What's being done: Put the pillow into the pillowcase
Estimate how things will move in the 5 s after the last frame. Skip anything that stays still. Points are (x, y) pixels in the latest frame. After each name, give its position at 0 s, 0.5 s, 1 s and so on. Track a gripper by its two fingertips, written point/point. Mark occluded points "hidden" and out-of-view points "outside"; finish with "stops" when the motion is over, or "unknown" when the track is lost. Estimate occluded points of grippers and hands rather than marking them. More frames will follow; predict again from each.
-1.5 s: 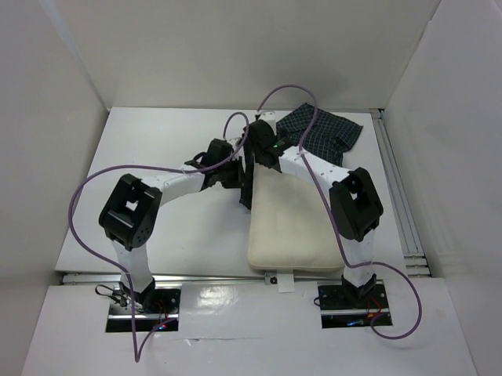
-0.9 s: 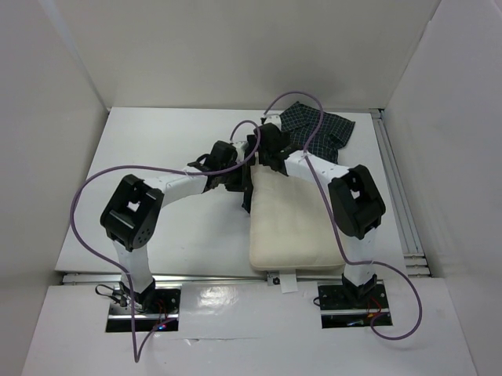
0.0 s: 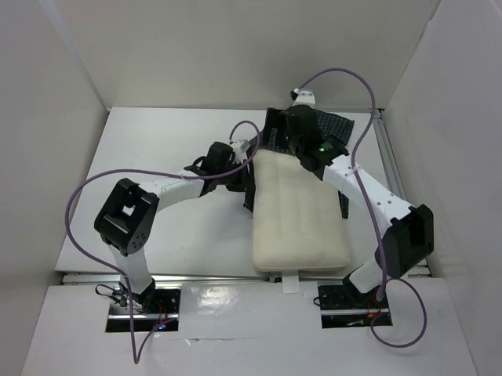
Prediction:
cream pillow: (300, 207) (299, 207) (298, 207) (295, 197) (288, 187) (290, 184) (289, 182) (288, 180) (282, 181) (270, 187) (257, 193)
dark checked pillowcase: (304, 150) (300, 149) (297, 147) (290, 145) (279, 145) (274, 143) (274, 142) (274, 140) (268, 141) (255, 145) (242, 149)
robot's left gripper: (255, 189)/(255, 189) (255, 188)/(255, 188) (251, 190)/(251, 190) (251, 191)/(251, 191) (243, 206)/(243, 206) (252, 206)/(252, 206) (250, 201)/(250, 201) (239, 200)/(261, 208) (230, 173)/(256, 178) (265, 128)/(285, 142) (263, 139)/(281, 152)
robot's right gripper: (264, 132)/(290, 134) (250, 163)/(274, 163) (268, 165)/(268, 165) (270, 150)/(270, 150) (265, 154)/(265, 154) (267, 131)/(267, 131) (263, 119)/(263, 119) (265, 122)/(287, 125) (291, 143)/(313, 148) (306, 149)/(326, 156) (276, 164)/(284, 166)

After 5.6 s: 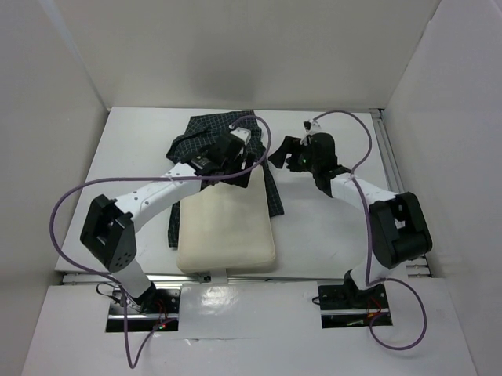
cream pillow: (225, 211) (225, 211) (225, 211) (227, 199) (234, 170) (237, 161) stops
dark checked pillowcase: (222, 163) (222, 163) (222, 163) (242, 152) (283, 154) (297, 156) (296, 156) (295, 156) (293, 155) (289, 154) (287, 154)
robot's left gripper: (225, 173)/(247, 180) (243, 185)/(267, 191) (240, 183)/(265, 186) (252, 181)/(252, 181) (261, 155)/(261, 155) (257, 162)/(262, 162) (219, 140)/(244, 135) (217, 144)/(240, 138) (237, 149)/(237, 149) (248, 132)/(248, 132) (180, 157)/(197, 149)
robot's right gripper: (269, 158)/(285, 160) (265, 176)/(275, 172) (266, 173)/(266, 173) (272, 179)/(272, 179) (260, 180)/(260, 180) (250, 203)/(252, 197) (264, 162)/(282, 154) (260, 149)/(275, 146) (262, 144)/(262, 144) (248, 144)/(248, 144) (233, 150)/(252, 137)

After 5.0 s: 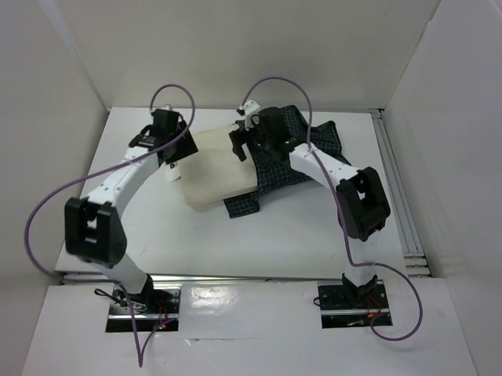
cream pillow: (235, 161) (233, 159) (241, 150) (253, 132) (256, 109) (254, 99) (259, 107) (262, 109) (264, 109) (266, 115) (251, 138)
dark checked pillowcase: (287, 154) (287, 153) (293, 151) (296, 148) (288, 145) (283, 145) (289, 146) (293, 146) (296, 147) (299, 151) (295, 159)
robot's left gripper: (180, 157)/(197, 149) (149, 177)/(172, 161) (146, 178)/(168, 162) (167, 187)/(186, 172) (229, 173)/(243, 162) (241, 167)/(252, 156) (235, 157)/(243, 144) (257, 155)/(267, 144) (264, 154)/(275, 144) (268, 156)/(268, 156) (241, 154)/(241, 154)
robot's right gripper: (233, 150)/(252, 137) (192, 173)/(210, 157) (204, 157)/(204, 157) (246, 100)/(246, 100) (249, 88)/(249, 88) (256, 68)/(256, 68) (254, 90)/(254, 90) (257, 88)/(257, 88) (259, 87)/(259, 87) (261, 95)/(261, 95) (242, 121)/(242, 121)

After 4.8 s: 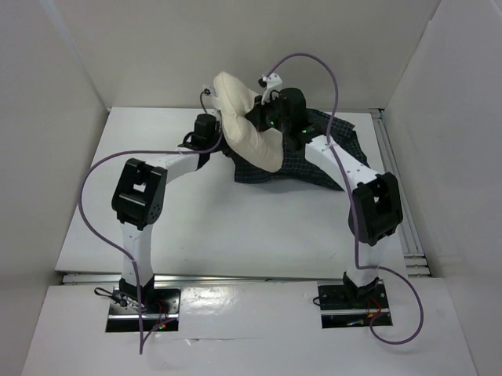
cream pillow: (257, 128) (244, 149) (238, 162) (241, 158) (245, 158) (247, 164) (249, 162) (254, 156) (250, 161) (249, 161) (254, 186)
dark checked pillowcase: (301, 151) (286, 171) (227, 231) (238, 223) (246, 218) (246, 221) (256, 212) (290, 179) (297, 173) (300, 173) (307, 185)
robot's left gripper: (253, 146)/(253, 146) (227, 156)/(227, 156) (219, 145)/(219, 145) (226, 144)/(226, 144) (202, 155)/(220, 143) (175, 126)/(197, 114) (231, 145)/(243, 143) (242, 176)/(242, 176) (224, 147)/(247, 146) (224, 142)/(244, 140) (224, 184)/(244, 183)
robot's right gripper: (248, 117)/(248, 117) (244, 124)/(244, 124) (256, 134)/(256, 134) (239, 127)/(257, 118) (249, 145)/(271, 137) (266, 194)/(289, 188) (282, 187)/(282, 187) (302, 143)/(302, 143) (298, 132)/(321, 131) (267, 152)/(290, 150) (272, 171)/(295, 169)

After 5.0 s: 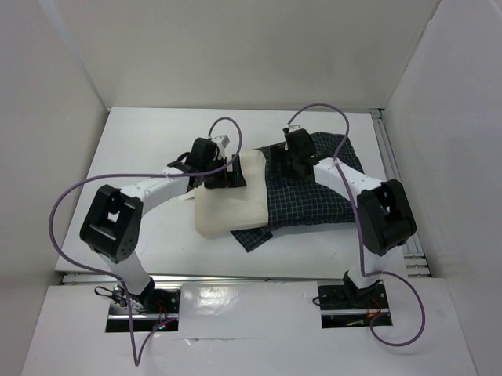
cream pillow: (254, 189) (253, 193) (253, 193) (253, 193) (248, 183) (240, 174) (250, 164) (259, 181) (266, 190) (275, 184) (282, 168)
dark checked pillowcase: (307, 186) (312, 192) (313, 192) (313, 192) (303, 187) (297, 179) (300, 156) (310, 172) (315, 181) (326, 169) (332, 156)
robot's left gripper: (224, 185)/(245, 185) (219, 155)/(241, 157) (223, 162)/(242, 167) (236, 166)/(236, 166) (241, 143)/(241, 143) (242, 135)/(242, 135) (248, 132)/(248, 132) (239, 150)/(259, 152) (236, 159)/(257, 164) (258, 192)/(278, 200) (270, 168)/(289, 175)
robot's right gripper: (272, 173)/(296, 171) (265, 155)/(289, 150) (257, 161)/(278, 154) (269, 157)/(269, 157) (248, 149)/(248, 149) (244, 135)/(244, 135) (243, 125)/(243, 125) (244, 135)/(258, 134) (273, 145)/(296, 144) (281, 191)/(304, 191) (295, 187)/(319, 191)

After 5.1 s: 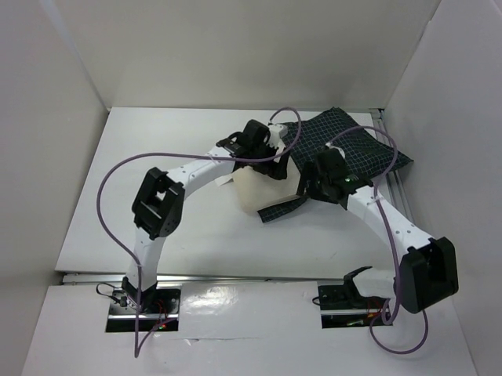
robot's left gripper: (267, 168)/(286, 177) (265, 181)/(282, 196) (269, 182)/(286, 198) (270, 180)/(287, 195) (273, 177)/(291, 192) (276, 175)/(294, 190) (280, 175)/(296, 187) (277, 176)/(295, 190) (271, 178)/(289, 194) (275, 180)/(289, 196) (290, 183)/(290, 183)
robot's right gripper: (299, 191)/(321, 196) (303, 191)/(320, 197) (304, 190)/(316, 195) (306, 191)/(319, 196) (303, 192)/(317, 197) (302, 190)/(317, 195) (310, 188)/(327, 195) (308, 193)/(324, 199) (314, 194)/(314, 194) (311, 185)/(311, 185) (307, 183)/(322, 188)

